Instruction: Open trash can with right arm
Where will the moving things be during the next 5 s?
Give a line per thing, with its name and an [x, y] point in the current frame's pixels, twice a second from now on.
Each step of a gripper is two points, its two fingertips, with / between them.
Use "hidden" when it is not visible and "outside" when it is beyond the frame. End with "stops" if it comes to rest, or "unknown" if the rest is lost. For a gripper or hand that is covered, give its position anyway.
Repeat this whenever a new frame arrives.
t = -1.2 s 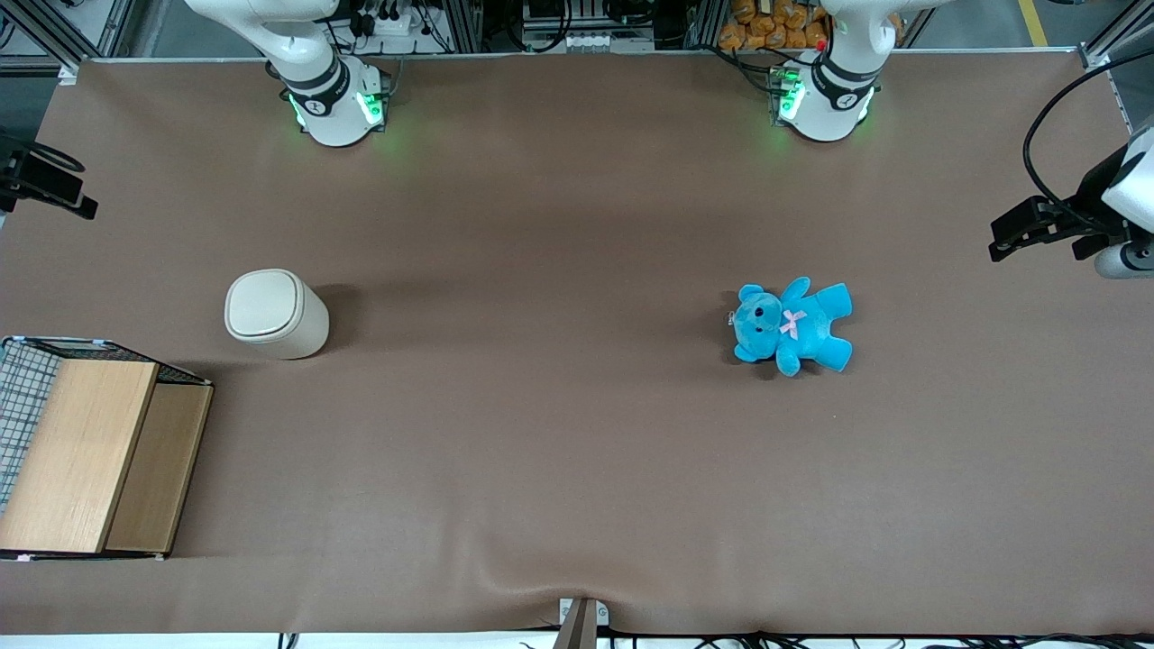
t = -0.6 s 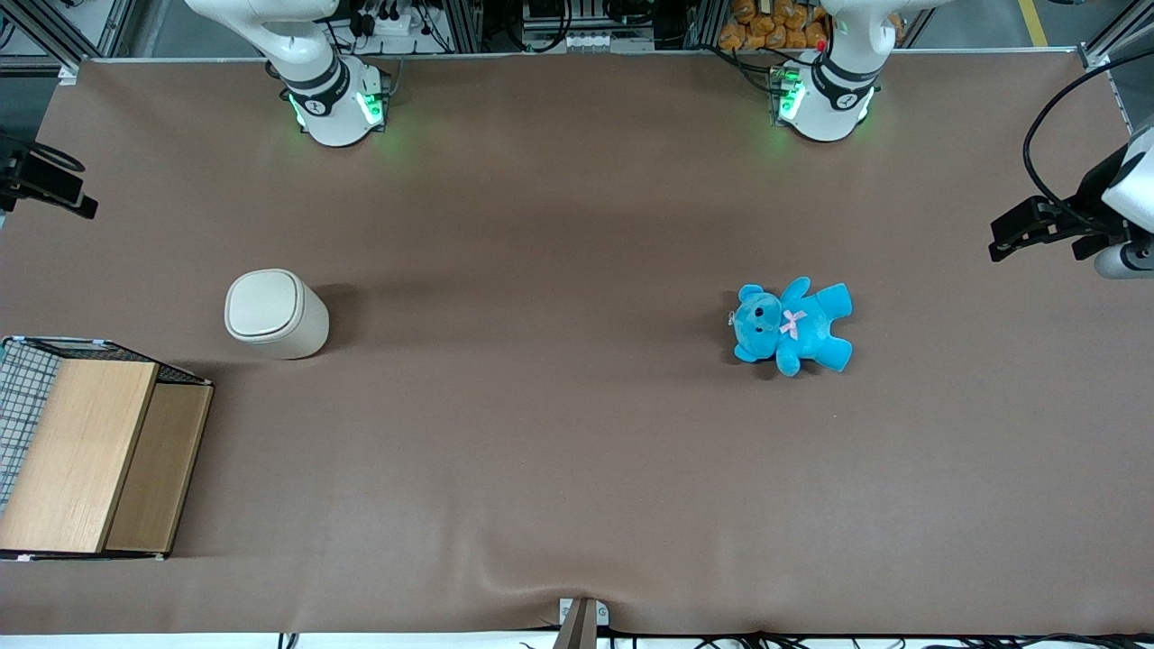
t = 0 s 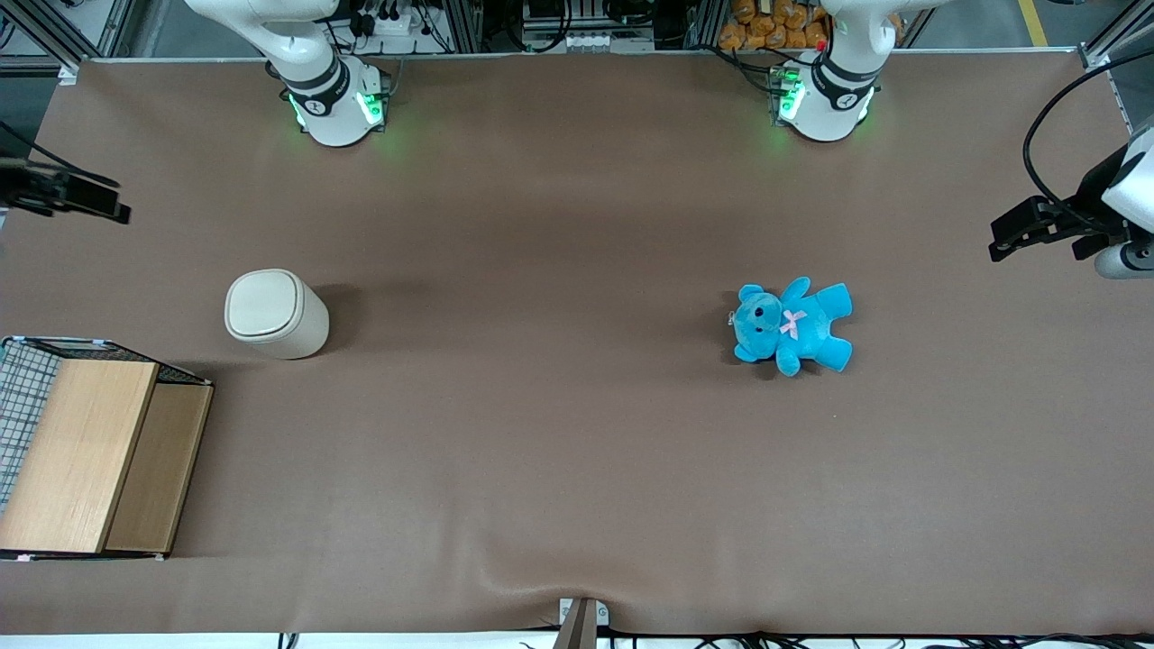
gripper: [60, 210]/[127, 216] [140, 243]/[197, 249] [208, 268]/[225, 270] [242, 286]/[242, 286] [243, 295]/[244, 295] [242, 295]/[242, 295] [194, 289]/[194, 289] [117, 270]/[118, 270] [74, 224]/[81, 224] [13, 210]/[75, 212] [1, 207]/[78, 209]

